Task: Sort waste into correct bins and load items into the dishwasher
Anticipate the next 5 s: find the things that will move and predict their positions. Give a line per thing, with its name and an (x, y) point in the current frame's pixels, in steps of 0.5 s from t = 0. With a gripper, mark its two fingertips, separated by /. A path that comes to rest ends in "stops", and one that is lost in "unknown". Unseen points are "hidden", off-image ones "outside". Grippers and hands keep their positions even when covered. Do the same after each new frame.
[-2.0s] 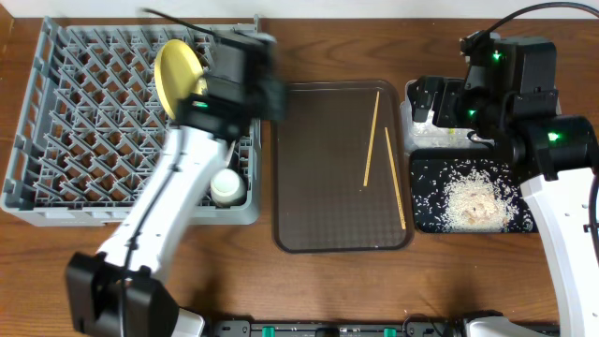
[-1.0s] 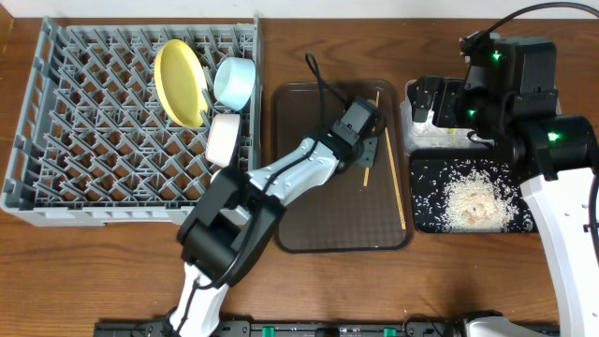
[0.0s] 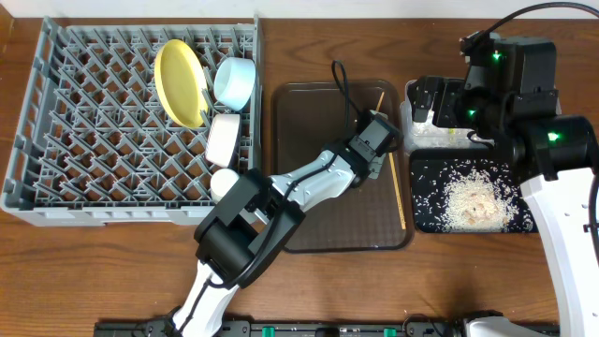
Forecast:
wooden chopstick: (369, 137) (321, 110) (220, 110) (194, 135) (201, 151) stops
robot's left gripper: (361, 149)/(362, 150) (330, 128)/(332, 129) (203, 124)/(205, 124) (177, 140)/(200, 141) (242, 114)/(263, 115) (326, 146)/(345, 145) (360, 155)/(379, 156) (371, 152)/(390, 154) (375, 156)/(394, 159) (384, 158)/(400, 165) (376, 160)/(383, 162)

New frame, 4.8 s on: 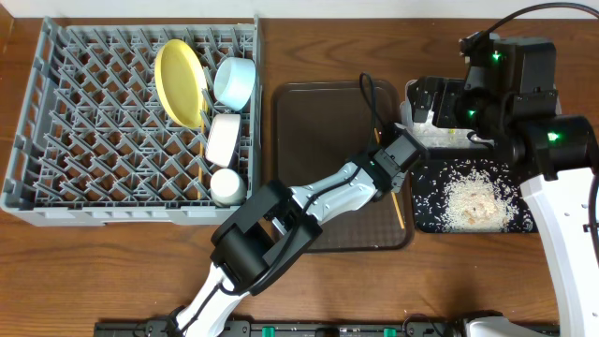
wooden chopstick: (389, 179) (376, 180) (365, 179) (362, 177) (337, 154) (223, 114) (179, 142) (195, 155) stops
robot's left gripper: (381, 160)/(389, 163) (367, 159)/(374, 162) (361, 168)/(368, 169) (363, 174)/(365, 175) (344, 156)/(346, 156) (222, 114)/(224, 114) (174, 129)/(183, 130) (163, 121)/(188, 120) (129, 118)/(181, 110) stops
robot's right gripper: (410, 91)/(460, 95) (410, 91)/(460, 95) (410, 91)/(460, 95) (410, 91)/(460, 95) (410, 91)/(460, 95) (410, 91)/(460, 95) (410, 91)/(460, 95) (410, 91)/(460, 95) (410, 91)/(460, 95) (410, 93)/(460, 97) (414, 112)/(466, 103)

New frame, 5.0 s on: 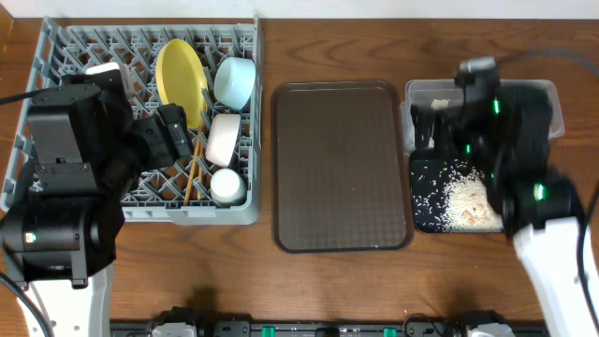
robot's left gripper: (126, 121)/(183, 111) (127, 121)/(184, 111) (128, 121)/(185, 110) (129, 120)/(186, 110) (129, 120)/(186, 110) (128, 121)/(185, 111) (121, 157)/(179, 148) (141, 191)/(188, 181) (146, 195)/(193, 186) stops
robot's right gripper: (414, 112)/(466, 103) (422, 187)/(473, 178) (419, 202)/(468, 192) (422, 196)/(474, 186) stops

